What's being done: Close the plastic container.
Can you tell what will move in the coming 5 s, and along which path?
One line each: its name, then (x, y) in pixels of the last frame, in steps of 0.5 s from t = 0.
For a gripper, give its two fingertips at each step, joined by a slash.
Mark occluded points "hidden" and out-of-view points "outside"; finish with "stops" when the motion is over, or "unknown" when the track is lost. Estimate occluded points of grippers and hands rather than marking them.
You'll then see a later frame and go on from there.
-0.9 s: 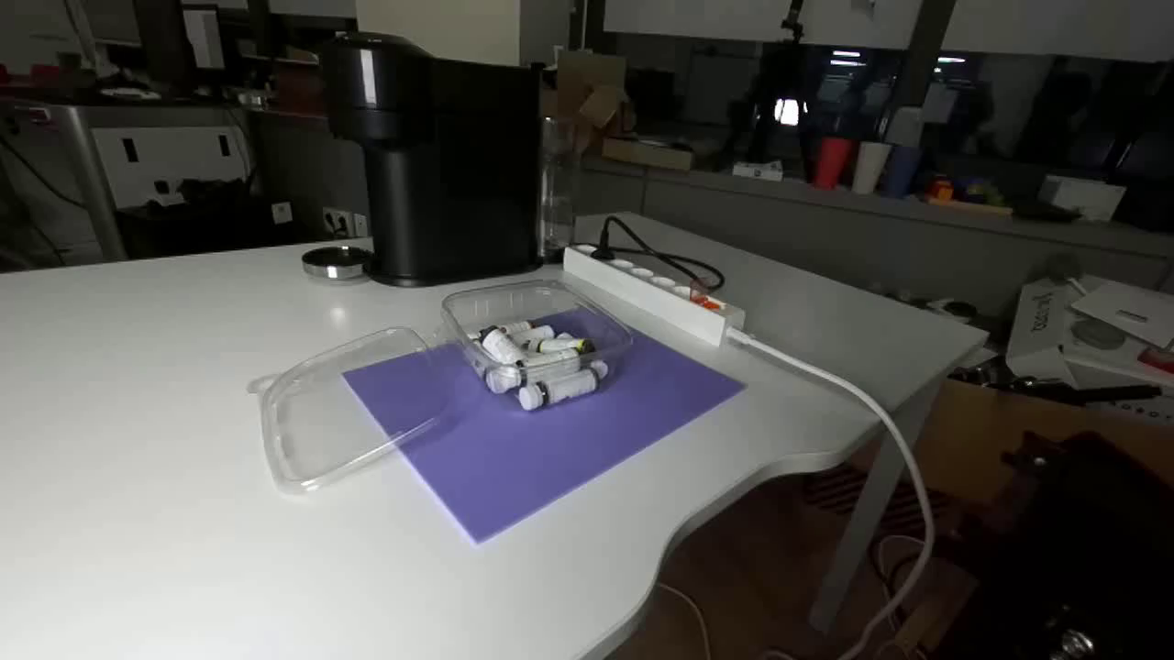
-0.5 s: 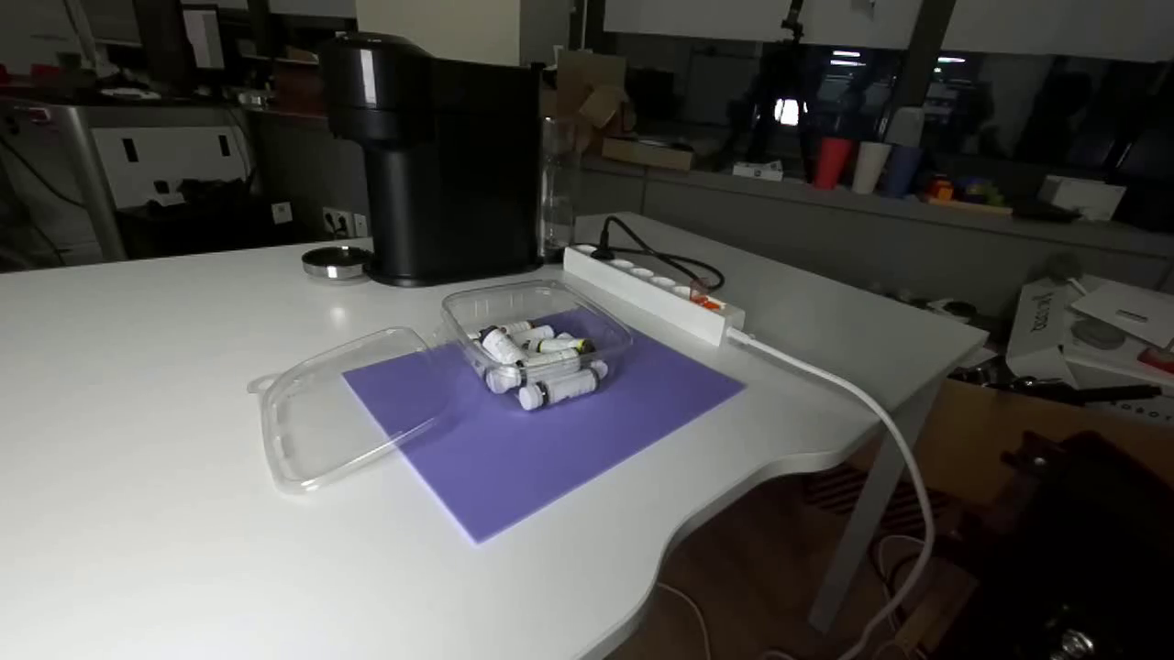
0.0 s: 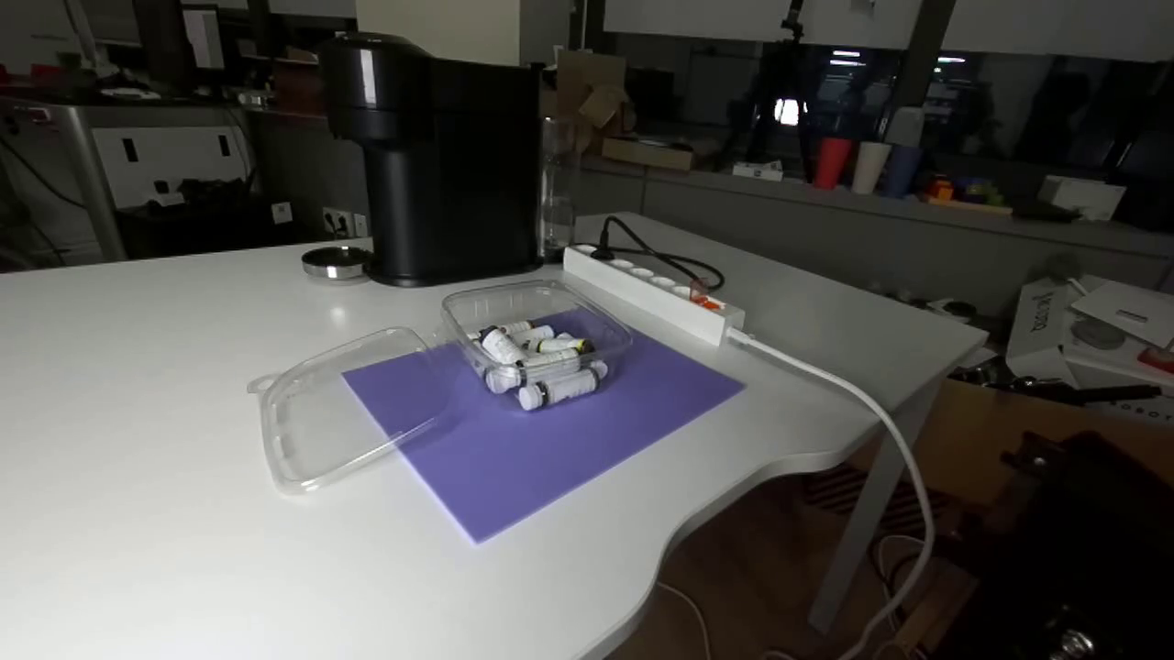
black robot gripper: outside outside (495, 26)/(517, 75) (492, 63)/(516, 106) (492, 148)/(516, 182) (492, 232)/(517, 258) (493, 288)/(515, 300) (482, 357)/(505, 350) (466, 410)/(490, 391) (442, 441)/(468, 419) (416, 466)/(443, 440)

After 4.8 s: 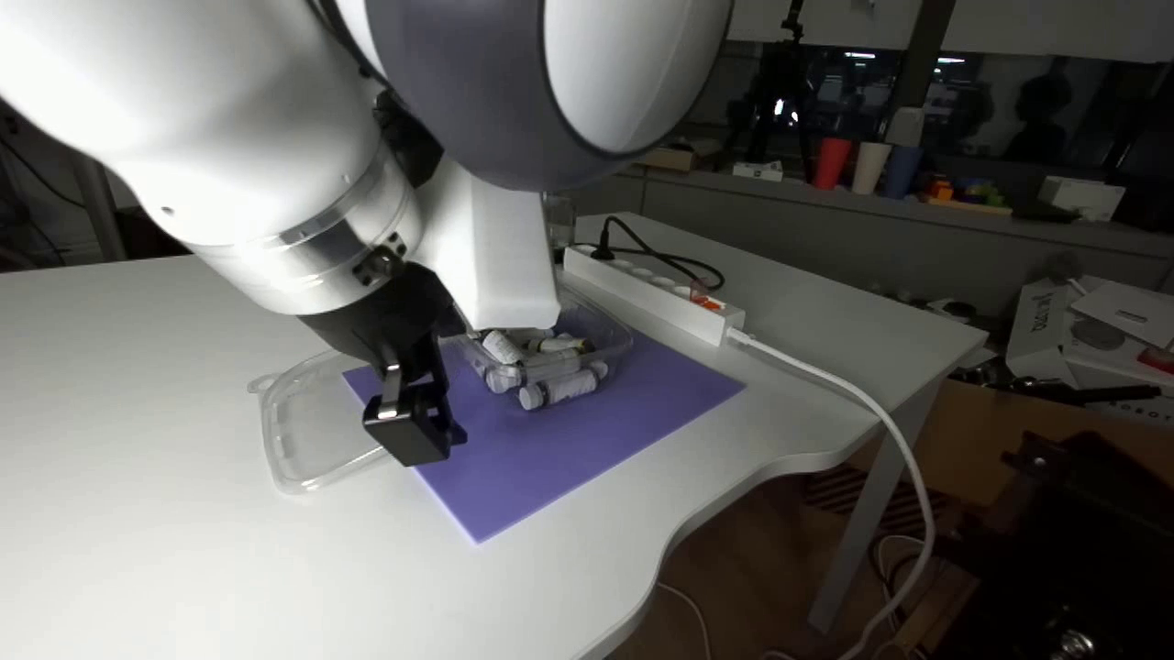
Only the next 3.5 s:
clear plastic container lid: (356, 405) (356, 403) (356, 401) (348, 374) (355, 337) (394, 294) (450, 270) (503, 268)
black robot gripper: (427, 460)/(455, 436) (398, 475)/(425, 446) (369, 490)/(394, 457) (333, 456)/(361, 421) (317, 402)/(346, 366) (354, 328)/(383, 299) (427, 281)/(455, 261) (508, 264)/(536, 247)

